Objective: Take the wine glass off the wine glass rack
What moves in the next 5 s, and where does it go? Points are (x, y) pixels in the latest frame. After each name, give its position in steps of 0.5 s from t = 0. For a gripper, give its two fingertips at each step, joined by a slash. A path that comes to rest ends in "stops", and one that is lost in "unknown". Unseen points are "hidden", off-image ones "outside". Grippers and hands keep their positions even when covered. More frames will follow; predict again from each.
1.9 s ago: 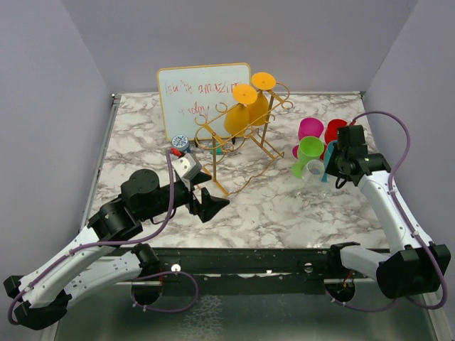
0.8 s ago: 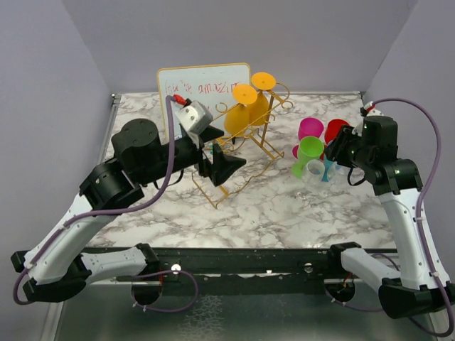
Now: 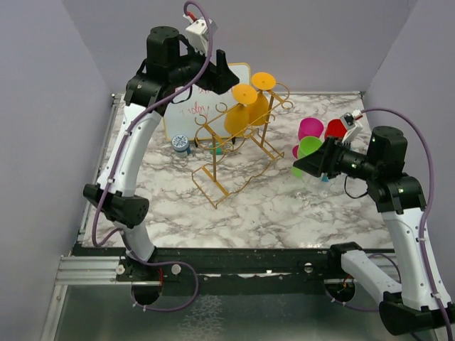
orange wine glass: (239, 113) (239, 113) (239, 111) (239, 103) (240, 95) (238, 88) (228, 82) (212, 81) (178, 101) (154, 125) (173, 168)
robot's left gripper: (220, 70)/(238, 79) (228, 87)/(240, 91) (234, 90)/(240, 93) (237, 93)/(240, 94) (238, 91)/(240, 92) (240, 87)/(240, 87) (232, 73)/(232, 73) (207, 66)/(207, 66) (168, 92)/(168, 92) (157, 125)/(157, 125) (173, 165)/(173, 165)
robot's right gripper: (295, 162)/(304, 162) (295, 165)/(302, 165) (294, 166)/(301, 167) (296, 169)/(303, 169) (297, 169)/(304, 170) (297, 170)/(305, 171) (297, 172)/(304, 173) (297, 172)/(305, 173) (297, 173)/(304, 173) (296, 174)/(303, 175) (294, 170)/(300, 172)

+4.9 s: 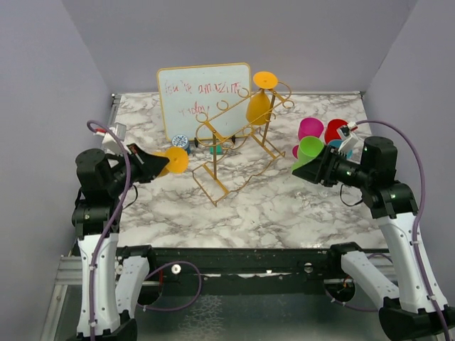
orange wine glass: (168, 161) (193, 195) (209, 201) (245, 202) (261, 196) (268, 202) (275, 203) (283, 204) (285, 199) (285, 191) (301, 188)
robot's left gripper: (168, 158)/(168, 158) (190, 191)/(190, 191) (203, 195)/(203, 195) (235, 200)/(235, 200) (244, 200)/(244, 200) (250, 208)/(250, 209) (248, 214)/(248, 214) (246, 217)/(246, 217) (249, 203)/(245, 215) (237, 183)/(241, 210) (230, 182)/(239, 208)
robot's right gripper: (294, 171)/(301, 172) (291, 168)/(298, 170) (288, 174)/(294, 175) (283, 182)/(287, 183) (282, 188)/(282, 190) (287, 189)/(283, 188) (292, 191)/(288, 190) (296, 193)/(295, 193) (295, 192)/(295, 192) (290, 183)/(290, 183) (300, 183)/(300, 183)

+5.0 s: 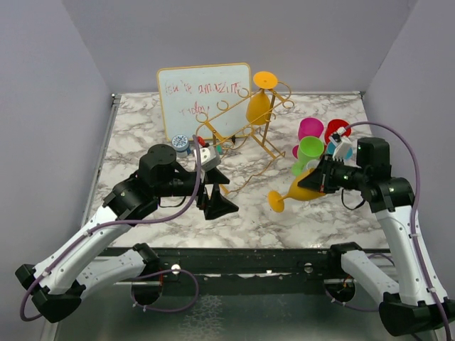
orange wine glass: (301, 188) (307, 183) (291, 181) (288, 179) (286, 178) stops
robot's left gripper: (231, 182)/(239, 207) (229, 179)/(240, 203) (225, 173)/(238, 197) (221, 170)/(235, 194) (219, 167)/(233, 191) (222, 141)/(240, 166) (223, 95)/(245, 112) (238, 67)/(256, 73) (247, 70)/(260, 72) (251, 74)/(262, 74) (255, 74)/(261, 74)
robot's right gripper: (300, 183)/(300, 183) (303, 175)/(303, 175) (284, 176)/(284, 176) (278, 174)/(278, 174) (274, 174)/(280, 172) (272, 166)/(283, 164) (279, 173)/(290, 172) (280, 177)/(291, 176) stops

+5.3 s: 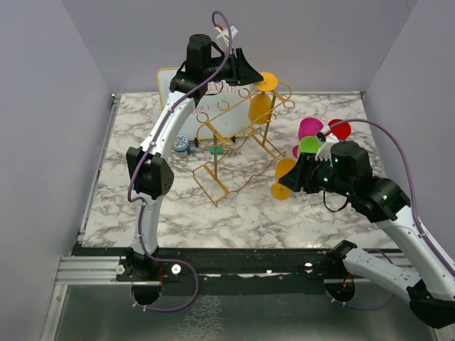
orange wine glass: (262, 100) (262, 94) (261, 80) (256, 74) (228, 67) (179, 79) (163, 124) (178, 167) (202, 188) (236, 201) (248, 202)
robot's left gripper: (256, 77)/(261, 77) (258, 77)/(259, 77) (257, 67)/(257, 67) (249, 61)/(249, 61) (232, 57)/(232, 57) (178, 67)/(178, 67) (161, 126)/(161, 126) (181, 172)/(181, 172) (193, 185)/(193, 185) (234, 201)/(234, 201) (237, 210)/(237, 210)
robot's right gripper: (280, 180)/(291, 179) (280, 181)/(291, 180) (280, 182)/(291, 182) (280, 183)/(291, 183) (280, 183)/(291, 183) (280, 185)/(290, 185) (280, 180)/(291, 181) (284, 174)/(294, 176) (269, 177)/(278, 178) (269, 181)/(278, 182) (268, 181)/(280, 181)

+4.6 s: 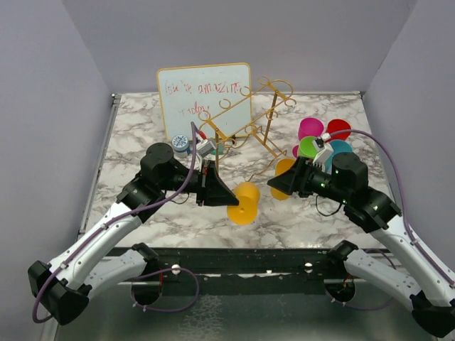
orange wine glass: (245, 202) (248, 201) (252, 201) (258, 201) (267, 200) (272, 197) (275, 196) (279, 206) (276, 205) stops
robot's left gripper: (239, 201)/(239, 201) (237, 211)/(237, 211) (235, 214)/(235, 214) (235, 212)/(235, 213) (237, 214)/(237, 215) (237, 216)/(237, 217) (237, 182)/(238, 209) (216, 182)/(230, 200) (190, 175)/(214, 181) (174, 169)/(200, 170) (170, 162)/(198, 164)
robot's right gripper: (269, 182)/(279, 182) (266, 181)/(277, 179) (267, 179)/(271, 176) (280, 190)/(276, 187) (286, 192)/(282, 189) (288, 196)/(288, 196) (283, 181)/(283, 181) (287, 199)/(287, 199) (270, 205)/(270, 205) (264, 202)/(265, 202) (260, 191)/(277, 183)

